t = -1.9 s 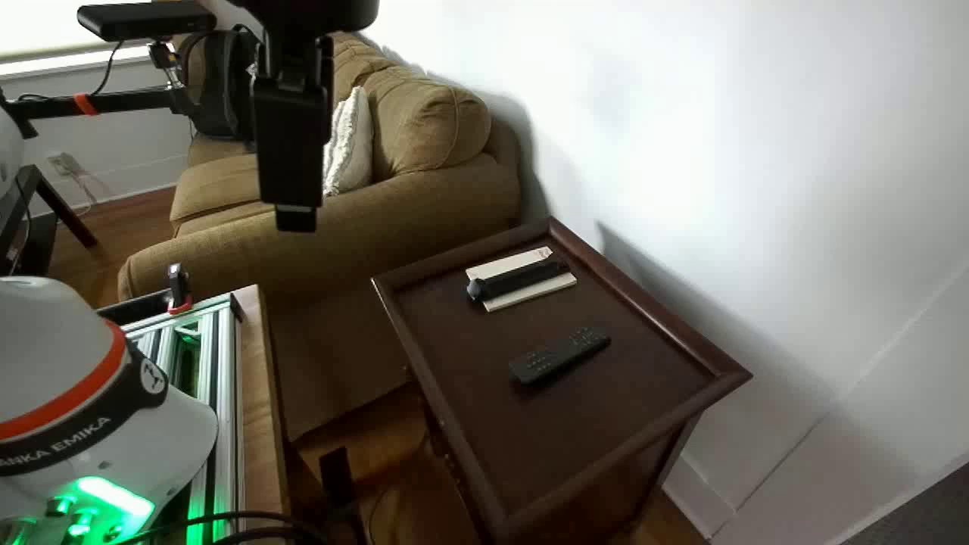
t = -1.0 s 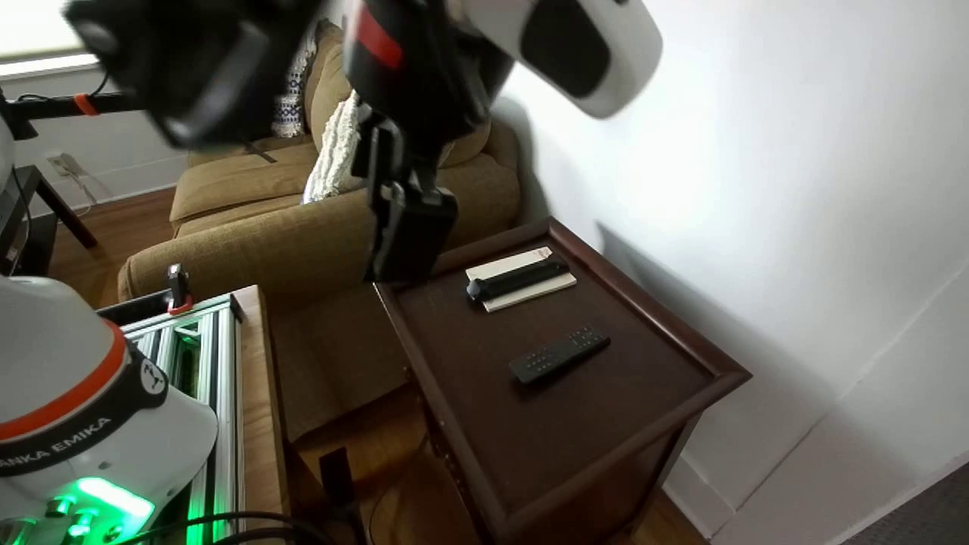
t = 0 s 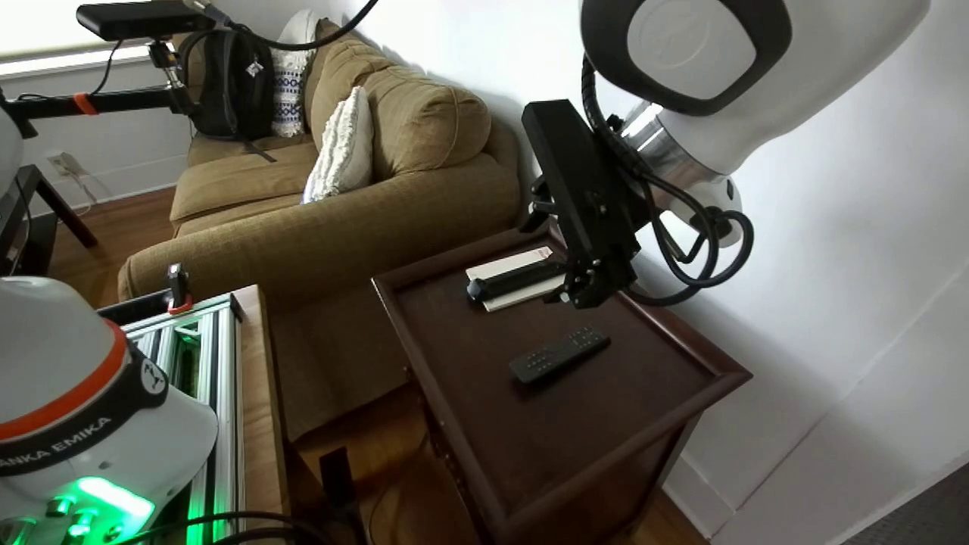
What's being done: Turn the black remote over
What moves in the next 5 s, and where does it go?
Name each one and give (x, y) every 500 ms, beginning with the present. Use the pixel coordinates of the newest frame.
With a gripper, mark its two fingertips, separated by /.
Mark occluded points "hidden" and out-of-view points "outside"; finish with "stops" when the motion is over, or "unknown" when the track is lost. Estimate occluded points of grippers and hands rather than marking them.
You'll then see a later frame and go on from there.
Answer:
gripper: (549, 301)/(525, 237) (555, 302)/(530, 237) (571, 355)/(546, 296) (573, 383)/(546, 330) (585, 389)/(553, 340) (579, 380)/(556, 346) (582, 377)/(558, 342) (586, 380)/(560, 342) (577, 367)/(559, 342) (575, 367)/(559, 343) (570, 358)/(564, 348)

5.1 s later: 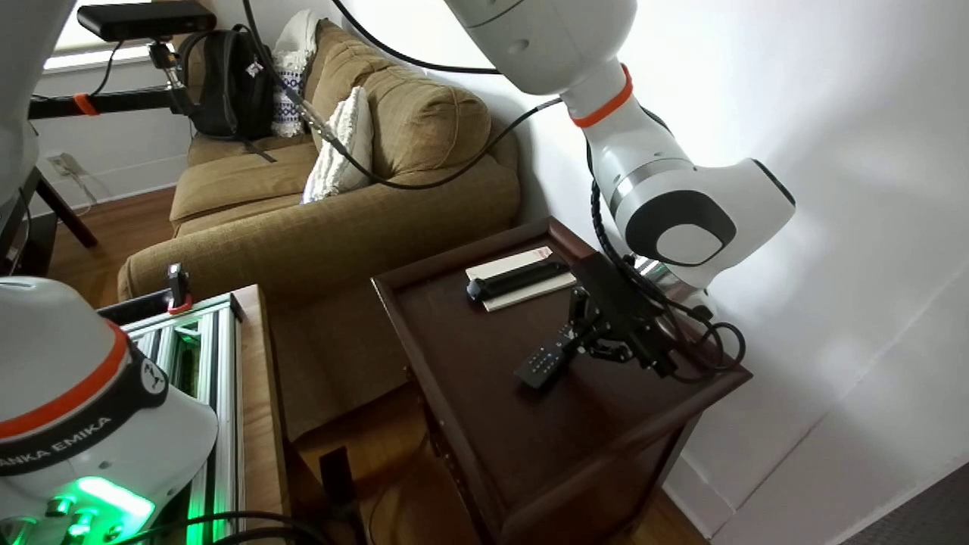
gripper: (568, 355)/(567, 353) (576, 360)/(564, 344) (584, 365)/(549, 328) (567, 364)/(537, 332) (559, 357)/(545, 342) (558, 351)/(549, 341) (554, 343)/(551, 340) (570, 349)/(545, 323) (567, 357)/(530, 320) (557, 357)/(534, 335) (545, 348)/(536, 339)

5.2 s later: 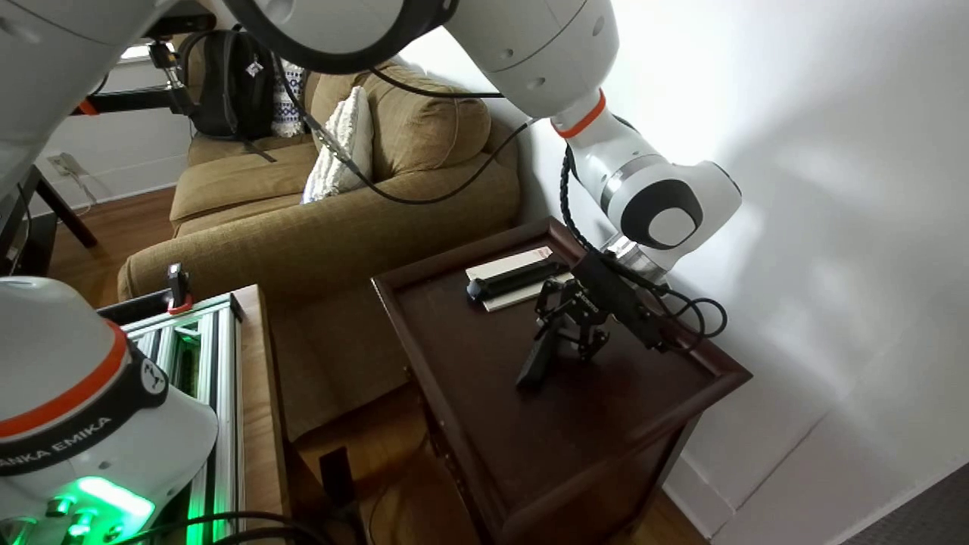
black remote control: (541, 351) (561, 357) (581, 364) (593, 368) (589, 369) stops
gripper: (544, 348)/(537, 341) (554, 361)/(548, 354) (592, 370)/(586, 363) (593, 374)/(587, 368) (589, 373)/(584, 368) (595, 374)/(575, 356) (598, 372)/(572, 350) (632, 353)/(592, 320) (630, 329)/(590, 294) (615, 319)/(575, 282) (611, 319)/(572, 281)

